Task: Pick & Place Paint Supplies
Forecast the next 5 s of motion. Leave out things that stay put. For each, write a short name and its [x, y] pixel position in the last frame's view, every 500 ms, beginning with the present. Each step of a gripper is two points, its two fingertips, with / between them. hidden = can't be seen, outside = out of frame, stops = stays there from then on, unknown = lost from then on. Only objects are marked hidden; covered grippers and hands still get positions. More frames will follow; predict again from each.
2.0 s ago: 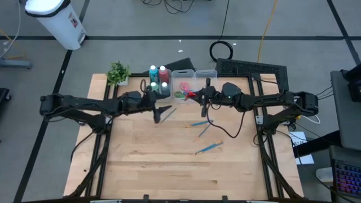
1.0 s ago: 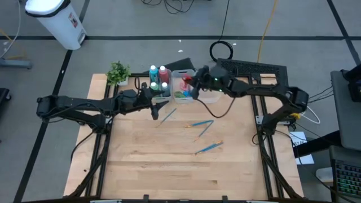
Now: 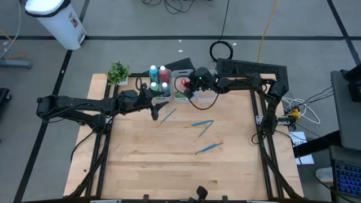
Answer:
robot's left gripper: [164, 92]/[168, 101] [164, 93]/[168, 101] [164, 93]/[168, 102] [164, 93]/[168, 101] [163, 98]/[166, 106] [158, 118]/[160, 126] [155, 121]/[159, 128] [155, 122]/[158, 127] [156, 127]/[156, 127] [158, 125]/[158, 125] [159, 123]/[159, 123]
robot's right gripper: [184, 84]/[185, 84] [184, 85]/[185, 85] [185, 86]/[186, 84] [183, 84]/[185, 81] [178, 89]/[180, 84] [181, 99]/[183, 94] [181, 102]/[182, 97] [182, 102]/[183, 97] [182, 103]/[183, 98] [183, 103]/[184, 98] [183, 115]/[183, 110]

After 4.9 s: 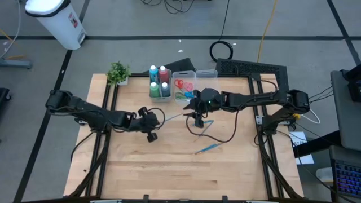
thin blue paintbrush: [171, 118] [172, 120] [173, 120] [173, 120] [173, 119] [178, 110] [201, 92] [214, 83] [212, 87] [210, 88] [209, 89]
robot's left gripper: [159, 123]/[159, 123] [162, 123]/[162, 123] [162, 124]/[162, 124] [162, 124]/[162, 124] [162, 123]/[162, 123] [162, 118]/[164, 123] [161, 116]/[163, 123] stops
robot's right gripper: [183, 113]/[183, 109] [184, 115]/[183, 110] [184, 115]/[183, 110] [184, 115]/[184, 111] [184, 114]/[184, 113] [187, 108]/[187, 108] [211, 85]/[211, 84] [215, 84]/[215, 84] [210, 84]/[210, 84] [209, 83]/[210, 82] [206, 85]/[210, 81]

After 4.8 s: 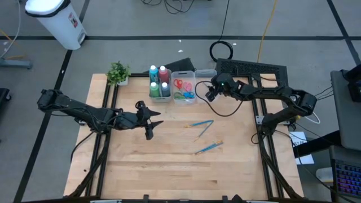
blue paintbrush: [211, 147] [211, 147] [211, 147] [210, 146] [209, 145] [207, 145] [206, 143] [204, 141] [201, 140] [196, 129] [197, 113]
robot's right gripper: [207, 85]/[210, 82] [203, 89]/[206, 83] [213, 129]/[211, 123] [217, 142]/[216, 137] [219, 144]/[217, 140] [218, 142]/[217, 139] [217, 138]/[217, 138] [215, 139]/[215, 139] [213, 139]/[213, 139] [209, 132]/[209, 132] [206, 116]/[206, 116]

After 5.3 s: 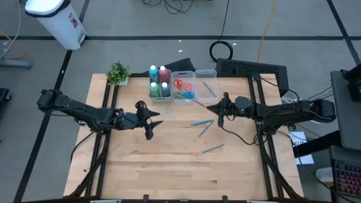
blue paintbrush: [199, 103] [208, 88] [215, 83] [213, 85] [209, 84] [206, 83] [206, 83] [205, 83] [205, 83] [205, 83] [208, 88]
robot's right gripper: [207, 107]/[207, 107] [212, 92]/[212, 92] [216, 81]/[216, 81] [213, 88]/[213, 88] [214, 89]/[214, 89] [214, 92]/[214, 92] stops

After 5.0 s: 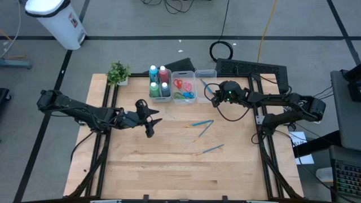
blue paintbrush: [209, 150] [209, 150] [209, 150] hidden hidden hidden hidden hidden [199, 145] stops
robot's left gripper: [159, 111]/[162, 118] [159, 111]/[162, 118] [159, 111]/[162, 118] [159, 113]/[162, 119] [160, 114]/[163, 121] [160, 114]/[163, 121] [160, 114]/[163, 121] [160, 114]/[163, 121] [158, 114]/[160, 121] [147, 115]/[148, 122] [140, 112]/[141, 119]
robot's right gripper: [212, 92]/[214, 90] [206, 90]/[209, 88] [195, 117]/[195, 113] [191, 150]/[190, 146] [199, 157]/[198, 152] [199, 156]/[199, 154] [199, 154]/[199, 154] [195, 151]/[195, 151] [188, 148]/[188, 148] stops

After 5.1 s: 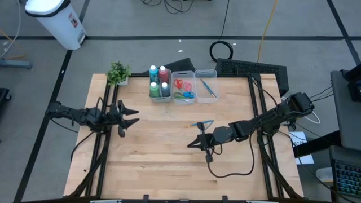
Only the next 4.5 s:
blue paintbrush: [199, 145] [198, 144] hidden hidden hidden hidden [209, 84] [213, 85] stops
robot's right gripper: [188, 146]/[188, 146] [187, 145]/[187, 145] [186, 141]/[186, 141] [183, 126]/[183, 126] [183, 107]/[183, 107] [191, 85]/[191, 85] [199, 72]/[199, 72] [206, 71]/[206, 71] [208, 74]/[208, 74] [209, 77]/[209, 77]

